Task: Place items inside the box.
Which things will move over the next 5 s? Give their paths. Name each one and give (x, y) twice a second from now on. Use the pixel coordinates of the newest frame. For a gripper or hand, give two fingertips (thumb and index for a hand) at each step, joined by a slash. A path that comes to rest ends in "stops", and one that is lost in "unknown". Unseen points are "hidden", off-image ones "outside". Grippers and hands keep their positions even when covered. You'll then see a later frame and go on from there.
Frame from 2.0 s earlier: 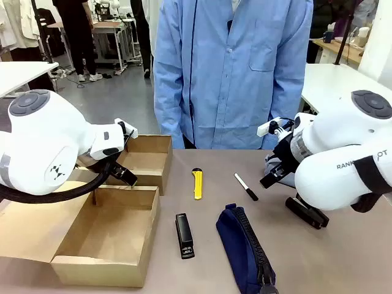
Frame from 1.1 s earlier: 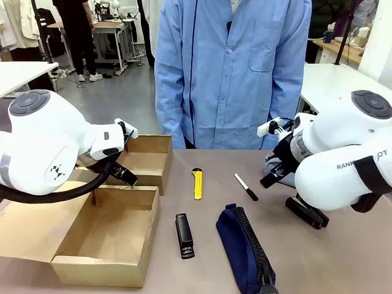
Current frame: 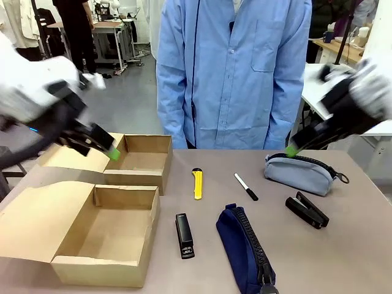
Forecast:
black stapler: (307, 210) (307, 210) (307, 210) (307, 210) (307, 210) (288, 190) (265, 164) (235, 141) (178, 135) (133, 161) (134, 161)
hand on the left: outside outside outside outside outside outside outside (208, 118)/(206, 131) (184, 130)/(180, 139) (144, 154)/(138, 165) (159, 143)/(150, 152)
hand on the right: outside outside outside outside (288, 147)/(290, 162) (272, 142)/(276, 158) (253, 135)/(258, 152) (233, 124)/(237, 143) (221, 110)/(215, 126) (241, 142)/(241, 148) outside
robot's left gripper: (115, 151)/(89, 146) outside outside outside outside stops
robot's right gripper: (314, 147)/(288, 152) outside outside outside outside outside outside outside outside (290, 204)/(263, 185) (226, 239)/(194, 234)

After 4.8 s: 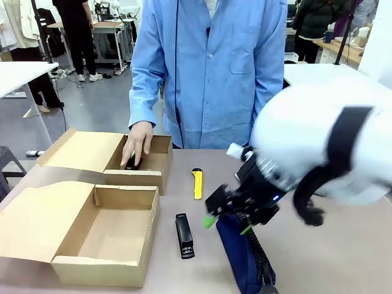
black stapler: (184, 236) (184, 236) (184, 236) (184, 236) (184, 236) (184, 236) (183, 236) (183, 236) (181, 242) hidden (131, 247)
light blue pencil case: (301, 175) hidden hidden (301, 175) (301, 175) (301, 175) (301, 175) (301, 175) (290, 164) (256, 137) hidden
hand on the left: (147, 153)/(136, 165) (177, 129)/(172, 133) outside outside outside outside outside outside outside (234, 108)/(230, 119) outside
hand on the right: outside outside outside outside outside (244, 139)/(246, 145) outside outside outside (251, 119)/(266, 134) (232, 103)/(241, 117)
robot's right gripper: (240, 229)/(208, 220) (228, 235)/(196, 229) (227, 243)/(192, 238) (205, 237)/(167, 237) (202, 235)/(168, 238) (197, 240)/(169, 242) (191, 241)/(174, 242) (189, 240)/(176, 241) (184, 242)/(177, 241) (180, 276)/(163, 273) (165, 270)/(147, 266)

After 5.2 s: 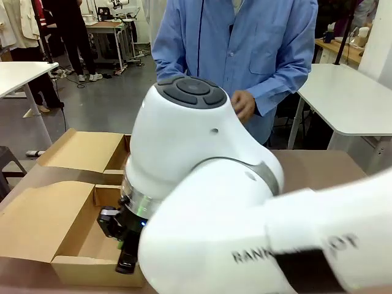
black stapler: (131, 247) (113, 238) (111, 228) (110, 233) (110, 238) stops
light blue pencil case: hidden hidden (149, 128) (158, 147) hidden hidden (156, 159) stops
hand on the left: outside outside outside (161, 143)/(150, 153) outside outside outside outside outside outside (190, 143)/(186, 148)
hand on the right: (232, 104)/(234, 114) (247, 140)/(249, 145) outside outside outside outside outside outside outside outside outside
robot's right gripper: (143, 252)/(126, 248) (119, 240)/(103, 236) (117, 230)/(103, 226) (123, 235)/(97, 229) (124, 237)/(95, 230) (125, 228)/(88, 221) (189, 227)/(147, 224) (184, 234)/(140, 233) (225, 182)/(189, 163) (335, 160)/(337, 118) outside

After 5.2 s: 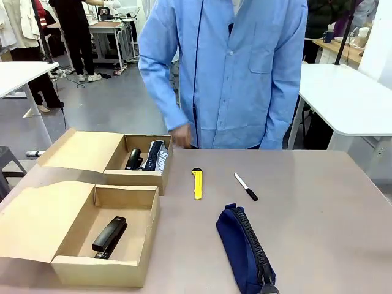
white marker with black cap: (246, 187) (246, 187) (240, 177) (199, 159) (137, 153) (140, 159) (143, 165) stops
hand on the left: (190, 143)/(186, 148) (230, 173)/(224, 178) (247, 180)/(241, 186) (205, 158)/(201, 165) (146, 144)/(143, 152) (169, 137)/(167, 146) (193, 130)/(192, 140) (189, 144)/(185, 149) outside outside (190, 146)/(186, 151)
robot's right gripper: outside outside outside (387, 173)/outside (306, 204)/(282, 184) (279, 230)/(247, 222) (264, 241)/(228, 243) (260, 245)/(226, 249) (250, 249)/(231, 250) (250, 249)/(231, 251) (243, 249)/(240, 249)

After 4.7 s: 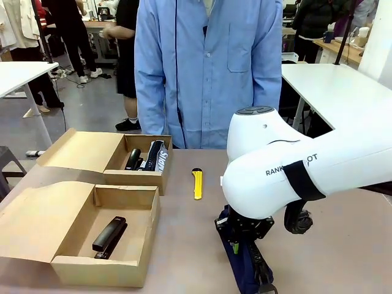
black stapler: (110, 238) (110, 238) (110, 238) (110, 238) (110, 238) (110, 238) (110, 238) (106, 233) stops
navy blue pencil case: (246, 250) (246, 247) (258, 236) (312, 213) (367, 191) (293, 194) (149, 254) (143, 248) (134, 239) (122, 229) (110, 219)
yellow utility knife: (197, 184) (197, 184) (193, 180) (171, 162) (149, 143) (143, 155) (141, 162) (141, 162) hidden hidden hidden
hand on the left: outside (194, 147)/(190, 154) (205, 151)/(202, 163) (181, 143)/(177, 153) (157, 135)/(153, 142) (154, 136)/(145, 144) (189, 124)/(183, 131) outside outside outside outside
robot's right gripper: (247, 250)/(235, 250) (244, 248)/(242, 248) (243, 239)/(240, 238) (285, 186)/(283, 184) (369, 182)/(368, 180) (307, 179)/(306, 176) (157, 260)/(154, 259) (140, 254)/(137, 253) (122, 221)/(119, 220) (99, 206)/(96, 204) (113, 203)/(110, 202)

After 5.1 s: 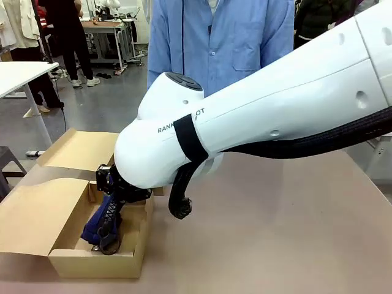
navy blue pencil case: (107, 217) (117, 225) (122, 228) stops
cardboard box with hinged lid: (111, 160) (111, 160) (111, 160) (116, 158) (135, 151) (137, 158) (138, 163) stops
hand on the left: outside outside outside (111, 113)/(112, 127) (118, 87)/(123, 102) outside outside outside outside outside outside
hand on the right: outside outside outside (98, 144)/(87, 163) (108, 126)/(96, 137) outside outside outside outside outside outside
robot's right gripper: (113, 205)/(111, 204) (122, 222)/(120, 221) (137, 231)/(111, 224) (134, 230)/(112, 225) (138, 228)/(103, 220) (137, 228)/(102, 221) (137, 228)/(101, 221) (136, 229)/(101, 222) (136, 229)/(101, 222) (137, 211)/(99, 198) (218, 208)/(189, 182)

